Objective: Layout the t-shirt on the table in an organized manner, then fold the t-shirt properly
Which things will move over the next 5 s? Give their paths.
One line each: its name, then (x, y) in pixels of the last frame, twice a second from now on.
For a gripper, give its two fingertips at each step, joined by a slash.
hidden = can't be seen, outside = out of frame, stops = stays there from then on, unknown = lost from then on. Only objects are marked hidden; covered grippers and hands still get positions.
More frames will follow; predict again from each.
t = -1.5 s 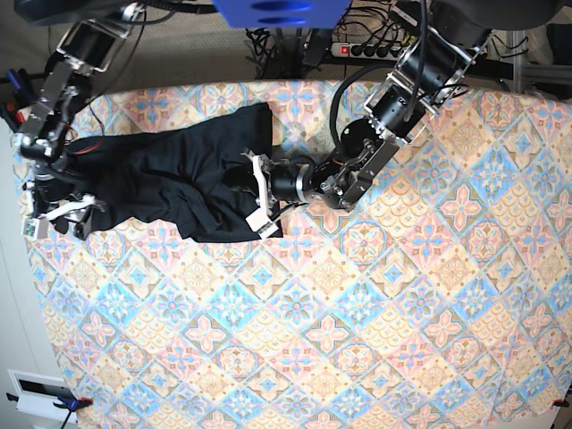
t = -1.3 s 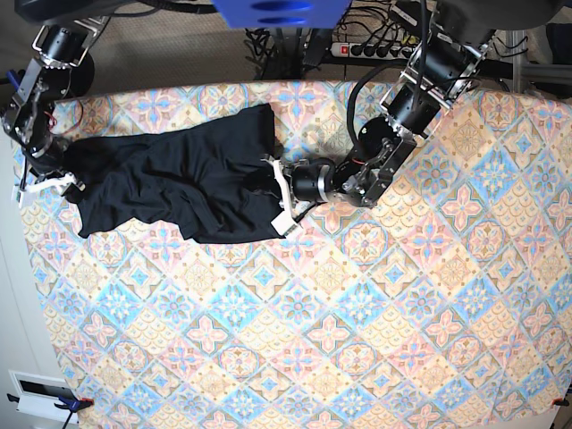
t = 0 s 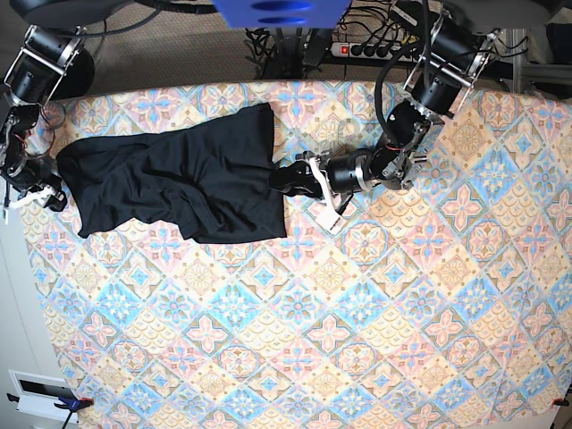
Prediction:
black t-shirt: (185, 178) (186, 178) (187, 178) (188, 178) (188, 178) (190, 178) (192, 178) (191, 179) (198, 180) (218, 178) (230, 178)
robot's right gripper: (67, 203)/(55, 196) (76, 187)/(64, 181) (88, 182)/(76, 179) (105, 186)/(95, 181) (106, 180)/(96, 175) (114, 179)/(104, 174) (120, 180)/(112, 176) (118, 178)/(116, 177) (122, 190)/(120, 190) (181, 166)/(178, 168) (221, 184)/(218, 186)

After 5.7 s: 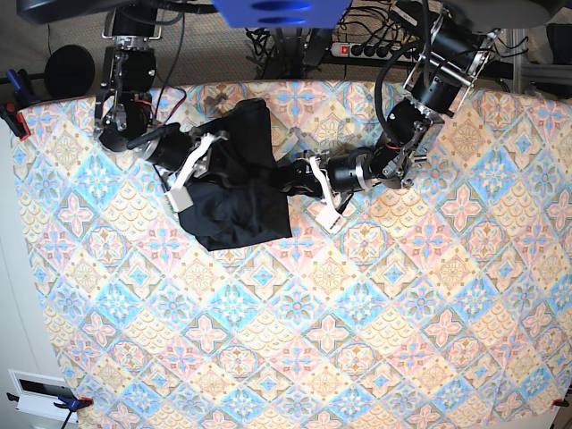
black t-shirt: (237, 178) (238, 178) (234, 177) (233, 176) (233, 176) (233, 176) (233, 176) (233, 176) (233, 176) (233, 178) (261, 180)
robot's left gripper: (285, 178)/(278, 174) (285, 178)/(278, 174) (285, 178)/(278, 174) (285, 178)/(278, 174) (285, 179)/(278, 175) (283, 174)/(282, 173) (296, 194)/(295, 194) (323, 202)/(323, 201) (295, 198)/(295, 198) (273, 213)/(273, 213) (259, 227)/(258, 227)
robot's right gripper: (243, 175)/(240, 176) (262, 166)/(249, 173) (220, 188)/(204, 194) (230, 162)/(214, 170) (260, 137)/(253, 143) (175, 216)/(174, 216) (155, 190)/(155, 190) (173, 174)/(173, 174) (174, 161)/(174, 161) (192, 153)/(192, 153) (232, 133)/(232, 133)

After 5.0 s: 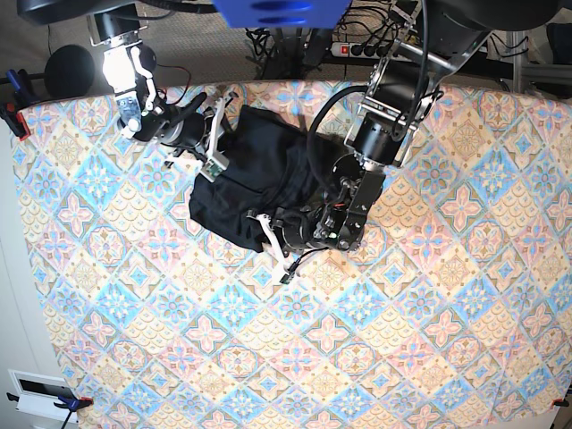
robot's left gripper: (259, 227)/(258, 227) (239, 233)/(238, 233) (231, 234)/(230, 234) (233, 300)/(232, 300) (310, 276)/(310, 276) (353, 202)/(353, 202) (333, 144)/(332, 143) (331, 134)/(331, 134) (353, 125)/(352, 125) (391, 161)/(391, 160) (361, 184)/(360, 184)
robot's right gripper: (232, 133)/(232, 133) (270, 118)/(270, 118) (274, 128)/(274, 128) (278, 137)/(278, 137) (246, 116)/(246, 117) (183, 152)/(182, 152) (187, 169)/(187, 169) (186, 175)/(186, 175) (182, 204)/(182, 204) (182, 207)/(182, 207) (186, 193)/(186, 193)

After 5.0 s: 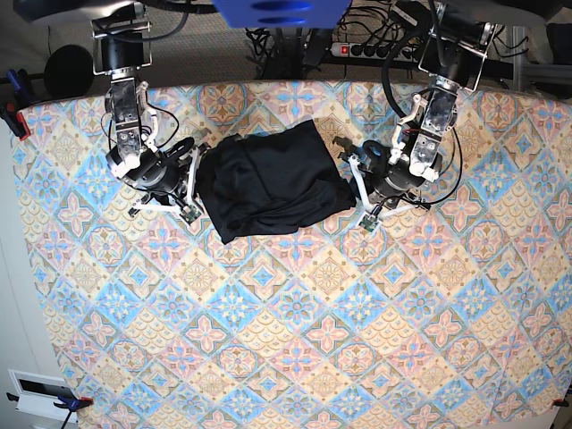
black t-shirt: (271, 182) (262, 178) (256, 175) (256, 175) (256, 174) (256, 173) (256, 173) (256, 172) (249, 175) (221, 182) (167, 185)
robot's left gripper: (361, 184)/(360, 184) (318, 207)/(318, 207) (304, 214)/(303, 214) (296, 226)/(295, 226) (296, 224)/(296, 224) (310, 228)/(309, 228) (324, 225)/(324, 225) (331, 224)/(330, 224) (360, 226)/(360, 226) (370, 223)/(370, 223) (373, 222)/(373, 222)
robot's right gripper: (186, 193)/(186, 193) (190, 174)/(190, 174) (192, 162)/(192, 163) (197, 149)/(196, 149) (207, 142)/(207, 142) (140, 182)/(140, 182) (229, 182)/(229, 182) (278, 167)/(278, 167) (283, 174)/(283, 174) (205, 187)/(205, 187) (163, 186)/(163, 186)

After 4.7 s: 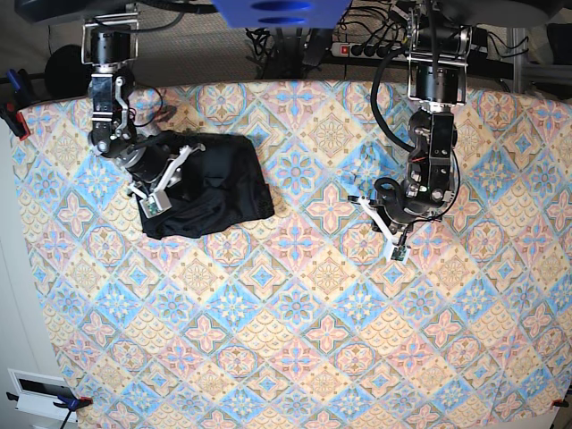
black t-shirt: (203, 185) (143, 185) (101, 179) (77, 176) (79, 179) (80, 184) (79, 183) (79, 183) (77, 184) stops
robot's right gripper: (192, 186)/(192, 186) (133, 185)/(133, 185) (83, 180)/(83, 180) (70, 177)/(70, 177) (70, 213)/(70, 213) (109, 195)/(109, 195) (127, 173)/(127, 173) (130, 210)/(130, 210) (148, 163)/(148, 163) (127, 160)/(127, 160) (117, 154)/(117, 154)

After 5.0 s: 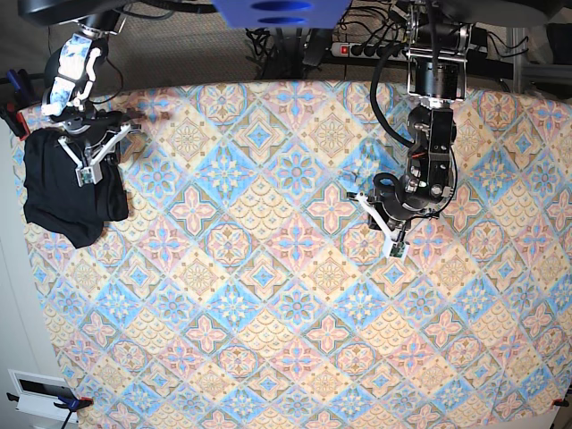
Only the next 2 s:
robot's left gripper: (372, 219)/(371, 219) (366, 229)/(365, 229) (305, 117)/(305, 117) (319, 67)/(318, 67) (391, 36)/(391, 36)
robot's right gripper: (117, 154)/(117, 154) (99, 139)/(99, 139) (92, 55)/(92, 55) (124, 6)/(124, 6) outside

